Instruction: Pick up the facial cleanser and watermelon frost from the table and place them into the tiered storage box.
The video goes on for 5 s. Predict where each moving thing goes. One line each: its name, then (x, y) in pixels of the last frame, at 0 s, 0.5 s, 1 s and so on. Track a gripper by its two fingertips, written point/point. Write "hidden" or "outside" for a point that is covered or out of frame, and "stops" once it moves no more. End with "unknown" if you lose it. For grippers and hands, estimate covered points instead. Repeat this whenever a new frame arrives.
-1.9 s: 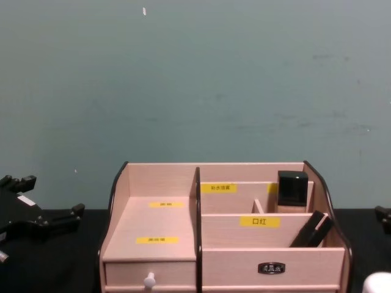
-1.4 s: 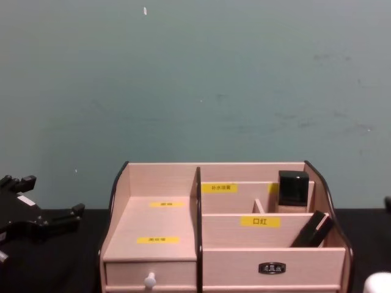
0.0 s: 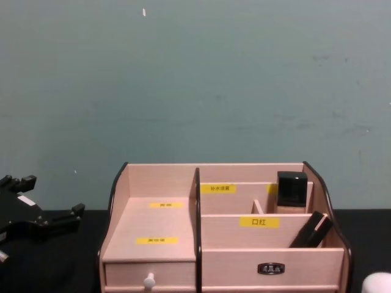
white spray bottle: (378, 284) (378, 284) (378, 284) (378, 284) (378, 284) (378, 284) (378, 284) (368, 270) (314, 210) (278, 133) (256, 125)
robot's right gripper: outside (384, 254)/outside outside outside outside outside outside outside (293, 210)/(316, 189) (252, 121)/(277, 108) (241, 117)/(264, 107)

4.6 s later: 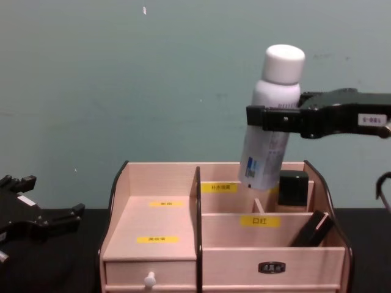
white spray bottle: (272, 117) (252, 126) (241, 143) (239, 154) (236, 157) (233, 171) (230, 189) stops
robot's right gripper: (252, 113)/(277, 102) (235, 120)/(258, 111) (225, 139)/(247, 129) (223, 147)/(244, 136) (220, 153)/(241, 142) (217, 166)/(238, 155) (213, 168)/(242, 153) (227, 121)/(262, 102) (208, 156)/(244, 134) outside/(246, 264) outside

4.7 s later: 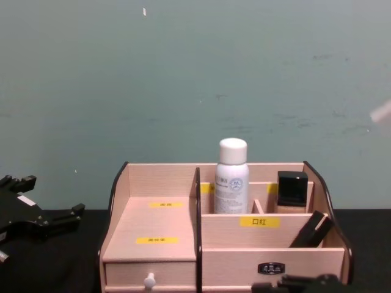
cream jar with blue lid: hidden hidden hidden hidden hidden hidden hidden hidden hidden (232, 292) (195, 268)
robot's right gripper: outside/(254, 288) outside outside outside outside outside outside outside outside outside (169, 263)/(196, 230)

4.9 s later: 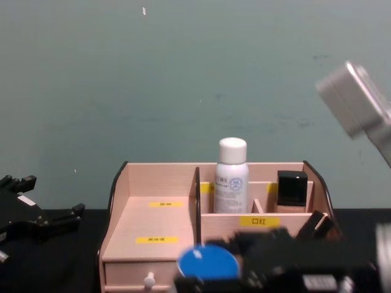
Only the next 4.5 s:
cream jar with blue lid: (205, 283) (156, 207) (163, 201) (161, 205) (162, 219) stops
robot's right gripper: (185, 288)/(211, 252) (133, 199)/(163, 174) (143, 189)/(170, 167) (141, 195)/(168, 173) (137, 198)/(172, 170) (139, 178)/(177, 149) (200, 71)/(244, 48) (341, 91)/outside (371, 192)/outside (370, 202)/outside

